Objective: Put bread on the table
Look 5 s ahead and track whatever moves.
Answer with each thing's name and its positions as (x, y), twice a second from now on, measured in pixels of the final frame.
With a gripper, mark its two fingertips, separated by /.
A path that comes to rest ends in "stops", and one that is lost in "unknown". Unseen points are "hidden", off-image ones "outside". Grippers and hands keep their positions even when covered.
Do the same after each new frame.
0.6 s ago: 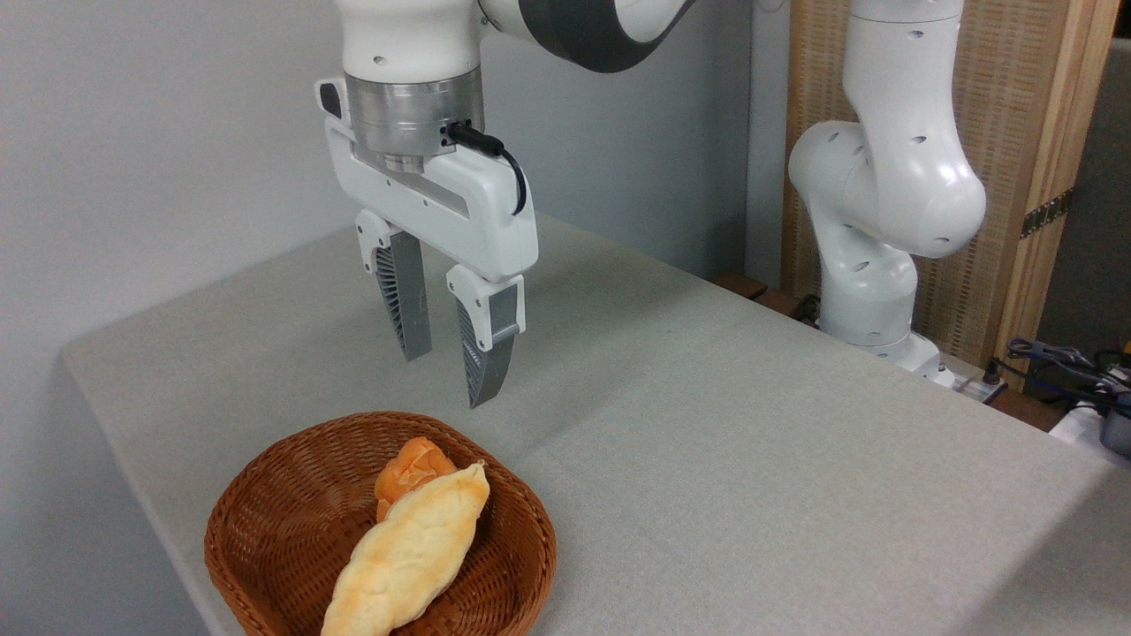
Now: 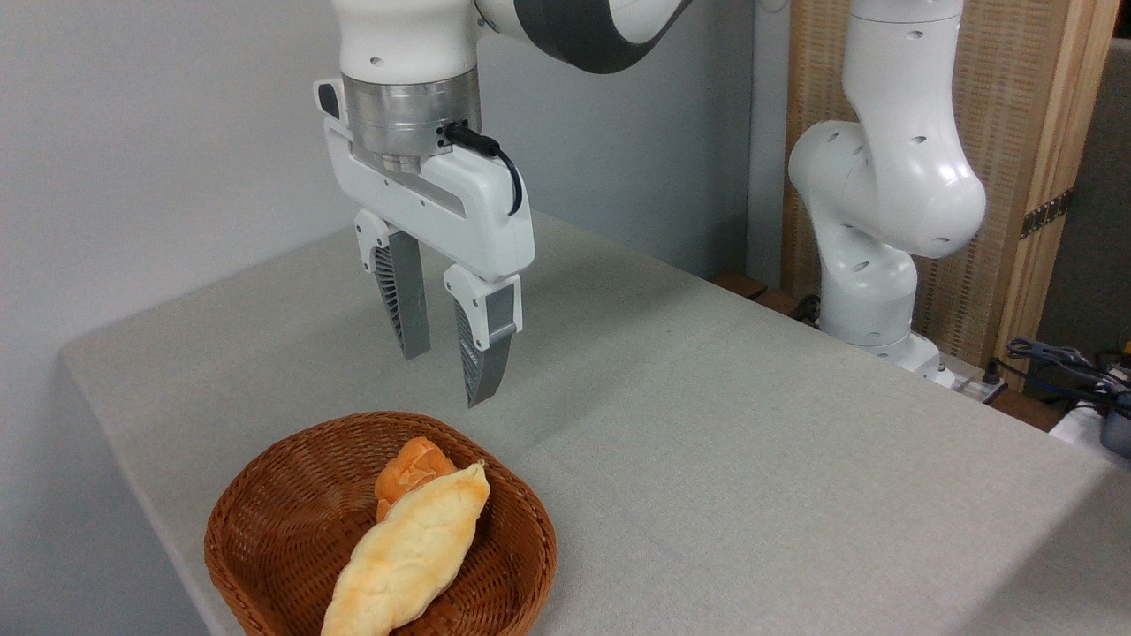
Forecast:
long pale braided bread: (406, 556) (406, 556) (406, 556) (404, 565) (399, 578) (396, 581) (392, 574) (421, 470) (510, 415) (563, 387) (561, 400)
robot gripper: (415, 355)/(477, 403) (409, 376)/(471, 424) (402, 397)/(464, 446) (394, 473)/(457, 525) (387, 544)/(450, 595) (384, 556)/(444, 606) (387, 555)/(426, 588) (421, 442)/(458, 473) (508, 391)/(545, 420) (557, 362)/(599, 393) (549, 365)/(604, 406)

